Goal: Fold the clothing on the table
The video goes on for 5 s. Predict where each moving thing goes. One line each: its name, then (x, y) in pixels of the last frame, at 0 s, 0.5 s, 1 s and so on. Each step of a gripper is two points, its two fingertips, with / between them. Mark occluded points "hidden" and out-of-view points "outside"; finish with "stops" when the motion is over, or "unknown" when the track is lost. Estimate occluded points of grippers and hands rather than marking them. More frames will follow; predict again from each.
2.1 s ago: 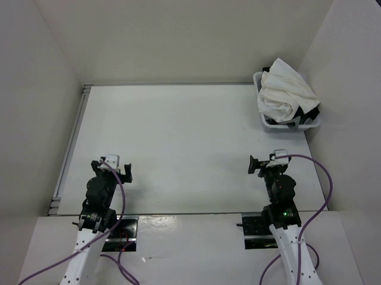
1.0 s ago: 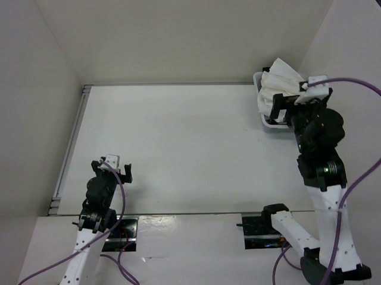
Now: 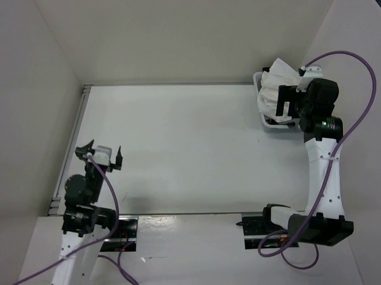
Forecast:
white pleated skirt: (286, 92) (286, 92) (286, 92) (285, 93) (284, 93) (275, 70) (215, 144) (199, 162) stops
robot's left gripper: (95, 139)/(120, 145) (82, 87)/(108, 90) (76, 119)/(100, 119) (81, 127)/(103, 127) (81, 132)/(103, 131) (82, 135)/(104, 133) (81, 134)/(104, 134) (86, 142)/(108, 142) (140, 136)/(152, 138) (177, 141)/(188, 143) (174, 147)/(186, 147)
robot's right gripper: (279, 104)/(304, 104) (274, 95)/(295, 95) (276, 95)/(295, 95) (274, 100)/(294, 100) (283, 104)/(283, 104) (284, 59)/(284, 59) (233, 98)/(251, 87) (212, 127)/(226, 113) (227, 139)/(242, 128) (230, 140)/(246, 129) (230, 140)/(245, 129)

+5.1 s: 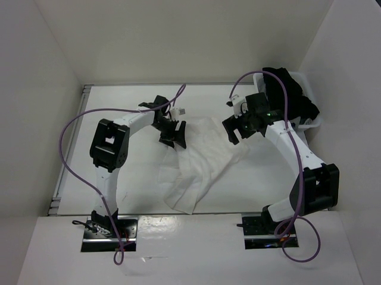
white pleated skirt: (199, 162) (199, 160) (198, 160) (188, 158) (187, 158) (186, 159) (186, 159) (187, 160) (187, 160) (186, 160) (186, 137)
robot's left gripper: (174, 147)/(186, 147) (178, 142)/(188, 142) (181, 142)/(181, 142) (171, 139)/(171, 139) (167, 143)/(167, 143) (166, 144)/(166, 144) (168, 145)/(168, 145) (168, 145)/(168, 145) (168, 144)/(168, 144) (168, 144)/(168, 144) (168, 121)/(168, 121)
robot's right gripper: (230, 140)/(245, 129) (232, 141)/(247, 131) (232, 141)/(248, 131) (229, 140)/(238, 135) (223, 129)/(231, 125) (218, 129)/(225, 126) (219, 128)/(221, 127) (213, 130)/(218, 127) (213, 130)/(221, 125) (216, 129)/(217, 129) (221, 107)/(221, 107)

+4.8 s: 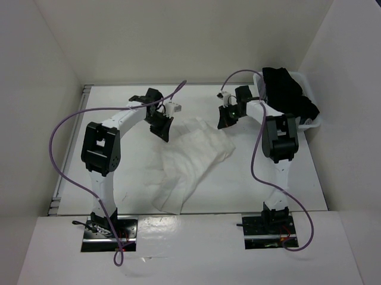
white pleated skirt: (186, 160) (185, 111) (189, 142) (187, 170) (191, 157) (188, 150) (183, 137) (183, 137) (183, 137) (184, 138) (184, 141)
robot's left gripper: (168, 141)/(168, 141) (160, 97)/(160, 97) (138, 111)/(138, 111) (131, 149)/(131, 149) (154, 125)/(154, 125) (161, 109)/(161, 109) (146, 81)/(161, 88) (93, 105)/(113, 106) (89, 138)/(110, 138) (89, 140)/(110, 141) (92, 140)/(112, 141)
robot's right gripper: (218, 127)/(218, 127) (230, 80)/(230, 80) (233, 106)/(233, 106) (241, 133)/(241, 133) (230, 113)/(230, 113) (217, 110)/(217, 110) (207, 94)/(221, 87) (178, 140)/(188, 126) (174, 156)/(182, 141) (182, 164)/(189, 149) (182, 167)/(189, 151)

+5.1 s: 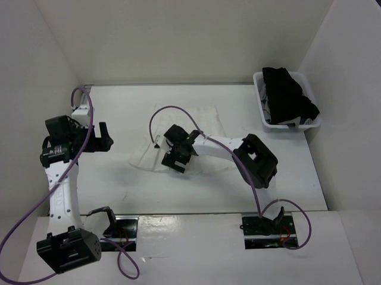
white pleated skirt: (183, 142) (180, 153) (180, 153) (180, 153) (181, 153) (182, 151) (184, 153) (186, 157) (188, 161) stops
robot's left gripper: (92, 140)/(112, 141) (95, 141)/(115, 143) (93, 142)/(113, 142) (92, 142)/(113, 143) (92, 142)/(112, 143) (92, 142)/(112, 142) (93, 142)/(113, 142) (93, 142)/(113, 142) (93, 141)/(113, 142) (103, 129)/(121, 131) (145, 125)/(153, 127)
robot's right gripper: (179, 170)/(185, 153) (177, 146)/(185, 128) (179, 153)/(192, 141) (185, 156)/(200, 148) (190, 159)/(206, 153) (197, 157)/(212, 148) (198, 158)/(212, 148) (202, 166)/(215, 154) (202, 170)/(213, 156) (205, 142)/(219, 130) (218, 136)/(230, 130)

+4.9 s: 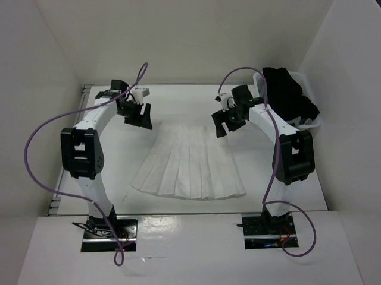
robot's left gripper: (141, 126)/(152, 128) (157, 121)/(164, 123) (161, 123)/(168, 125) (157, 121)/(165, 123) (159, 122)/(166, 124) (163, 124)/(163, 124) stops
robot's right gripper: (218, 136)/(230, 129) (224, 132)/(236, 126) (226, 131)/(238, 126) (226, 131)/(238, 126) (226, 131)/(238, 127) (225, 134)/(236, 129) (220, 129)/(229, 127) (220, 127)/(228, 125) (219, 126)/(224, 125) (217, 125)/(220, 124) (218, 125)/(220, 125)

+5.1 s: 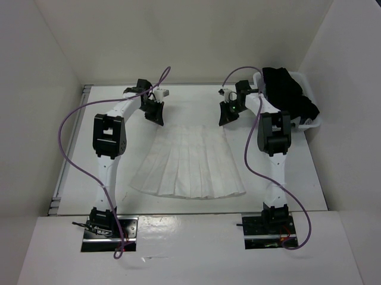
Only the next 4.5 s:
white pleated skirt: (189, 164) (188, 154) (186, 145) (183, 134) (183, 137) (184, 139) (185, 135) (184, 127) (180, 117) (176, 113)
robot's left gripper: (162, 125)/(162, 125) (163, 121)/(163, 121) (162, 104)/(162, 104) (159, 92)/(159, 92) (157, 100)/(157, 100) (160, 97)/(160, 97) (164, 94)/(164, 94) (163, 84)/(163, 84) (159, 70)/(159, 70) (154, 78)/(154, 78)
robot's right gripper: (219, 125)/(220, 125) (220, 123)/(220, 123) (220, 111)/(220, 111) (223, 103)/(223, 103) (223, 111)/(223, 111) (225, 112)/(225, 112) (227, 110)/(227, 110) (226, 107)/(226, 107) (222, 103)/(222, 103) (222, 101)/(222, 101)

